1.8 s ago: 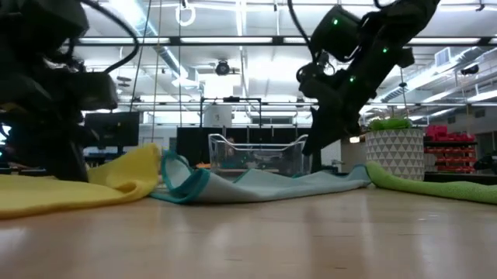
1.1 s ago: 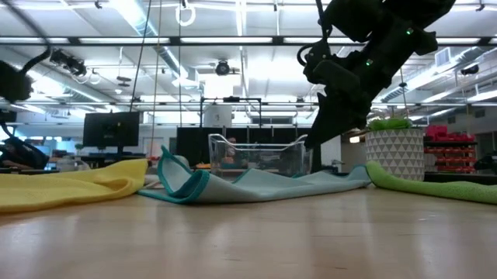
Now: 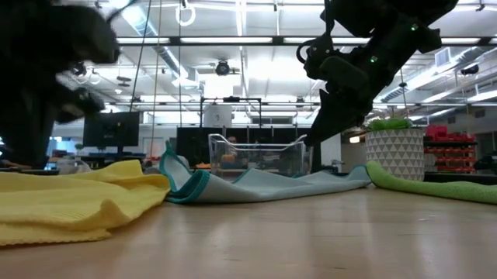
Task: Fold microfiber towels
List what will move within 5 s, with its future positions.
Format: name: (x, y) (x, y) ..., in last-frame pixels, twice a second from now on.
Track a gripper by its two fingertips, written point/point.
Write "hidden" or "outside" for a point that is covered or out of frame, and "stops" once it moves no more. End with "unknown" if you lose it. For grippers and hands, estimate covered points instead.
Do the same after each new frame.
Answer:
yellow towel: (75, 201) (68, 199) (51, 193) (35, 188) stops
light blue towel with teal trim: (245, 185) (245, 185) (245, 185) (245, 185) (245, 185) (245, 185) (245, 185) (245, 185) (243, 184) (240, 183) (236, 179)
robot's left gripper: (35, 167)/(35, 167) outside outside (50, 133)/(50, 133) (38, 199)/(38, 199) (87, 139)/(86, 139) (153, 142)/(146, 135) (171, 155)/(170, 151) (182, 143)/(182, 142) (179, 135)/(179, 135) (190, 123)/(190, 123)
robot's right gripper: (307, 145)/(307, 145) (307, 145)/(307, 145) (306, 144)/(307, 144) (304, 142)/(304, 142) (298, 129)/(299, 129) (254, 128)/(255, 128) (247, 146)/(247, 146) (244, 139)/(244, 140) (244, 139)/(244, 140) (245, 140)/(245, 140) (243, 136)/(244, 136)

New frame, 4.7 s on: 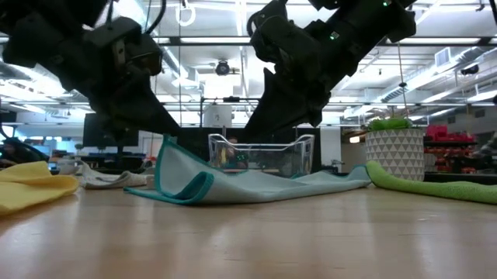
light blue towel with teal trim: (239, 182) (235, 178) (235, 175) (235, 173) stops
robot's left gripper: (177, 133)/(177, 133) (203, 120)/(203, 120) (208, 111)/(208, 111) (213, 102)/(213, 101) (218, 98)/(218, 98) (190, 84)/(186, 76) (132, 156)/(121, 156) (149, 181)/(143, 188) (168, 167)/(168, 167) (167, 151)/(166, 151) (164, 169)/(147, 184)
robot's right gripper: (246, 139)/(246, 139) (234, 128)/(237, 130) (216, 102)/(210, 106) (223, 111)/(214, 111) (218, 128)/(210, 128) (220, 127)/(219, 127) (218, 124)/(217, 124) (215, 121)/(214, 121) stops

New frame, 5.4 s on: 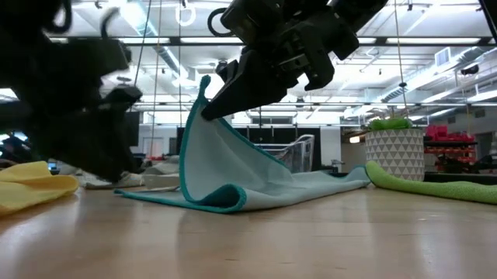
light blue towel with teal trim: (238, 172) (238, 172) (238, 172) (229, 177) (219, 181) (219, 190) (224, 192) (224, 192) (233, 195) (264, 202) (285, 206)
robot's left gripper: (133, 174)/(119, 184) (166, 177)/(164, 178) (173, 169)/(173, 170) (106, 175)/(105, 176) (109, 169)/(108, 169) (86, 158)/(79, 161) (99, 158)/(95, 160) (133, 164)/(132, 164) (126, 194)/(126, 194) (138, 206)/(138, 206) (168, 138)/(168, 138)
robot's right gripper: (206, 113)/(206, 113) (205, 111)/(204, 111) (202, 107)/(201, 107) (183, 81)/(183, 82) (152, 118)/(152, 118) (140, 142)/(139, 142) (198, 71)/(196, 72) (277, 130)/(277, 130) (260, 153)/(260, 153) (264, 144)/(265, 144) (264, 162)/(264, 162)

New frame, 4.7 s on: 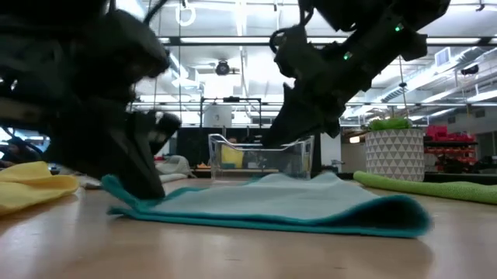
light blue towel with teal trim: (283, 206) (285, 206) (285, 206) (285, 206) (285, 206) (285, 206) (285, 206) (290, 207) (297, 208) stops
robot's left gripper: (154, 198)/(153, 199) (171, 86)/(171, 86) (166, 51)/(165, 50) (165, 51)/(165, 50) (169, 61)/(169, 60) (170, 54)/(170, 54) (174, 64)/(173, 64) (165, 84)/(165, 84) (162, 97)/(162, 97) (159, 114)/(158, 114) (156, 114)/(155, 114)
robot's right gripper: (265, 147)/(265, 147) (266, 164)/(267, 164) (268, 165)/(269, 165) (268, 164)/(269, 164) (258, 157)/(258, 157) (211, 94)/(211, 95) (259, 155)/(260, 155) (249, 184)/(249, 184) (227, 157)/(228, 157) (260, 176)/(260, 176) (266, 173)/(266, 173)

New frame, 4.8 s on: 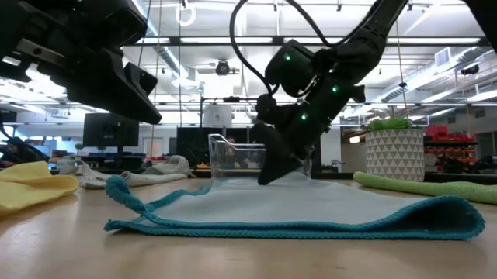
light blue towel with teal trim: (297, 210) (292, 206) (292, 206) (293, 206) (301, 202) (311, 191) (312, 180) (319, 153) (318, 150) (315, 151) (312, 157)
robot's left gripper: (157, 121)/(156, 121) (142, 112)/(141, 112) (150, 191)/(79, 217) (153, 216)/(134, 226) (176, 199)/(175, 200) (211, 152)/(210, 152) (230, 108)/(230, 108) (238, 63)/(238, 62) (238, 74)/(238, 74) (233, 80)/(233, 80) (221, 82)/(221, 82)
robot's right gripper: (263, 186)/(263, 186) (270, 120)/(271, 120) (313, 90)/(313, 92) (325, 75)/(324, 78) (360, 60)/(352, 71) outside/(442, 142) outside/(418, 152) outside/(417, 159) (446, 200)/(395, 171) (442, 162)/(413, 144) (417, 150)/(412, 146)

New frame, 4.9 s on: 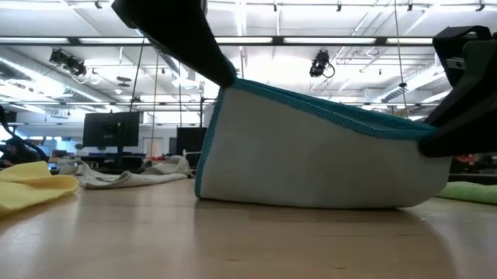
light blue towel with teal trim: (312, 151) (312, 178) (304, 183) (304, 183) (304, 183) (306, 182) (310, 126) (256, 138) (240, 167) (242, 172) (248, 168)
robot's left gripper: (226, 82)/(226, 82) (187, 98)/(177, 92) (180, 118)/(129, 103) (212, 136)/(174, 156) (211, 169)/(172, 199) (212, 189)/(195, 209) (195, 92)/(194, 92) (181, 60)/(181, 60) (201, 139)/(201, 139) (215, 145)/(215, 145) (218, 144)/(218, 145)
robot's right gripper: (419, 151)/(410, 145) (401, 152)/(399, 150) (390, 159)/(388, 157) (390, 160)/(388, 158) (390, 160)/(388, 158) (390, 159)/(388, 158) (419, 115)/(416, 114) (337, 32)/(336, 32) (308, 139)/(308, 138) (304, 140)/(305, 139) (308, 102)/(309, 102)

